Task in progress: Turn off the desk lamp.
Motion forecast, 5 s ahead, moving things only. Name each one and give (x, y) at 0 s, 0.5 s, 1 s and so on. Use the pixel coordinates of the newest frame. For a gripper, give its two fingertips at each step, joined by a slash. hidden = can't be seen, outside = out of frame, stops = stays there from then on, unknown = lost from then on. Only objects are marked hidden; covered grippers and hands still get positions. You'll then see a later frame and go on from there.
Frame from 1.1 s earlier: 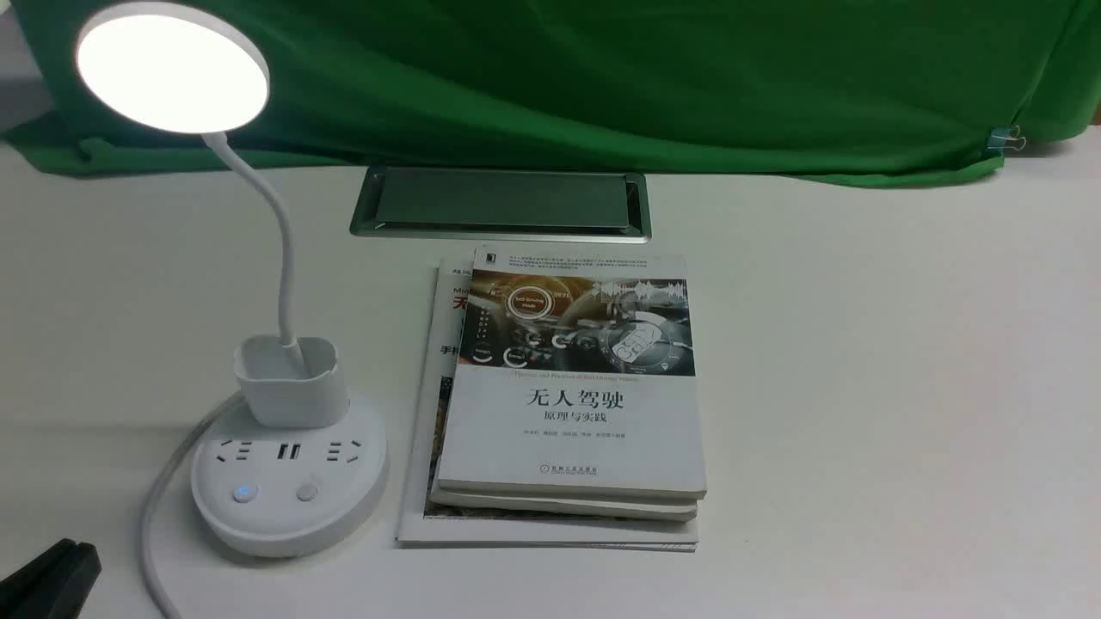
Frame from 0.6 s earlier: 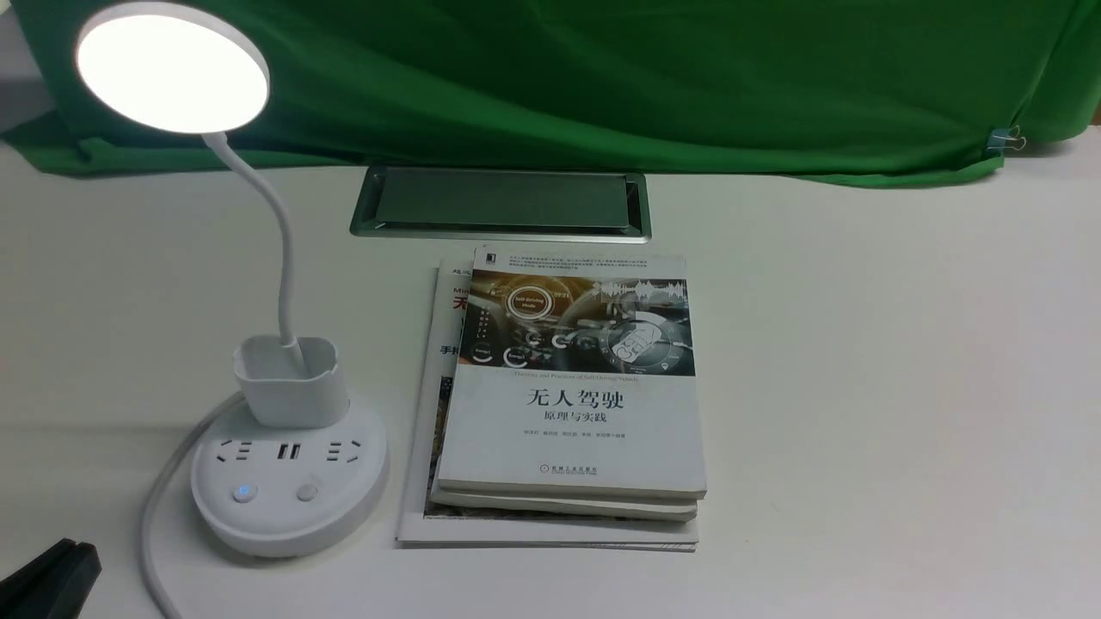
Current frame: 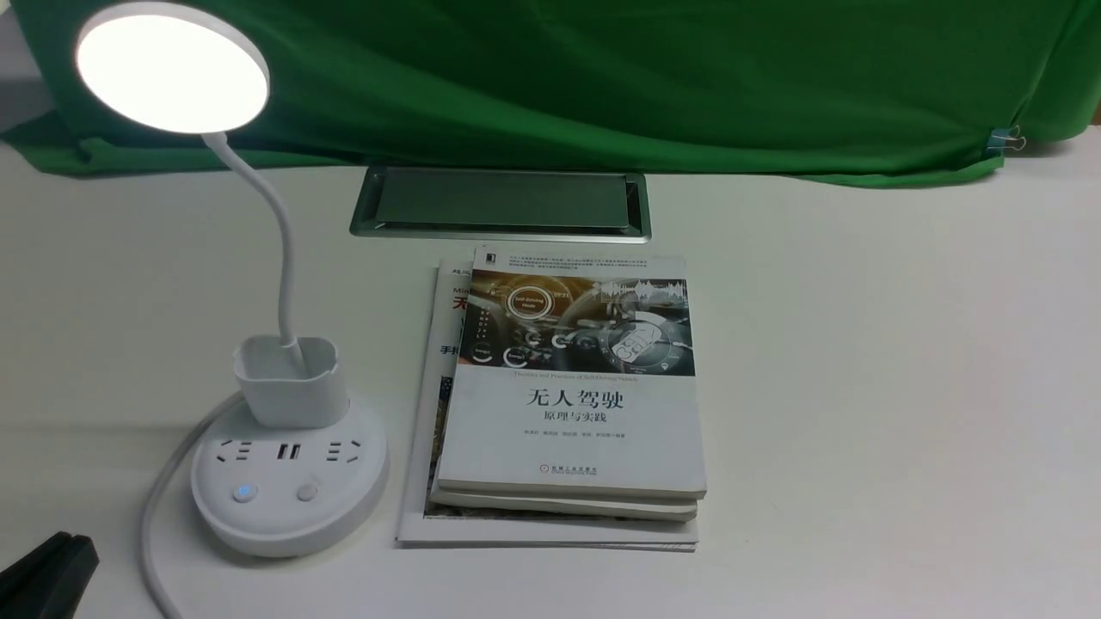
robot's left gripper: (83, 553)/(87, 554) (79, 544)/(82, 544) outside outside (113, 338)/(116, 338) (228, 506)/(231, 506) (294, 470)/(297, 471) (327, 494)/(329, 495) (318, 443)/(321, 444) (329, 507)/(331, 507) (303, 429)/(306, 429)

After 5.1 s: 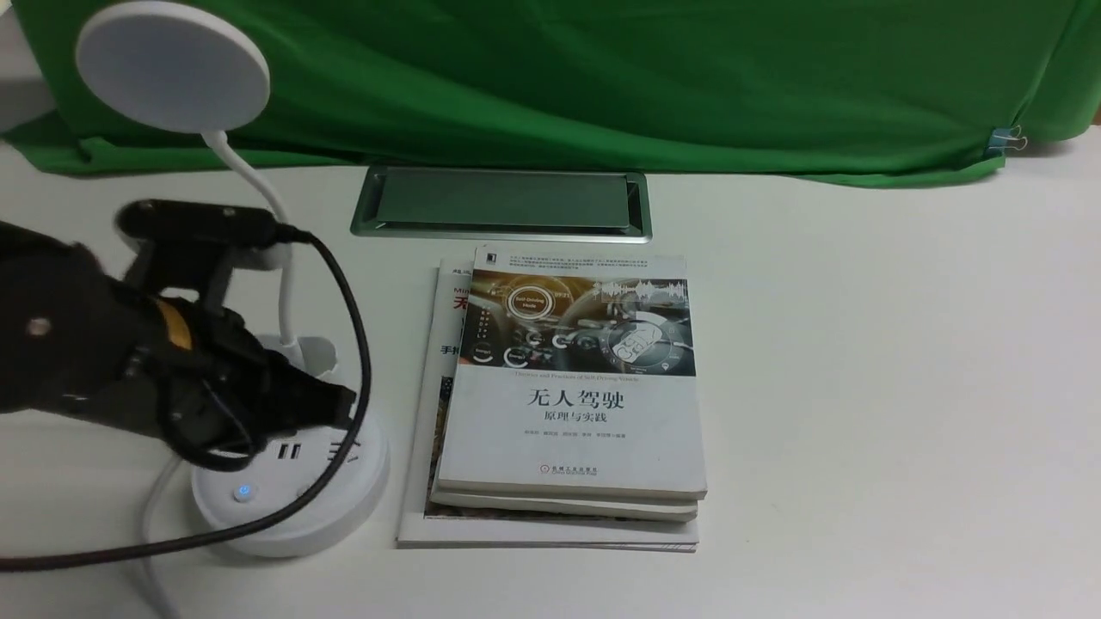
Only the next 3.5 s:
robot's left gripper: (296, 422)/(298, 422) (156, 411)/(159, 411) (24, 439)/(28, 440) outside (38, 568)/(42, 568) (25, 550)/(29, 550) stops

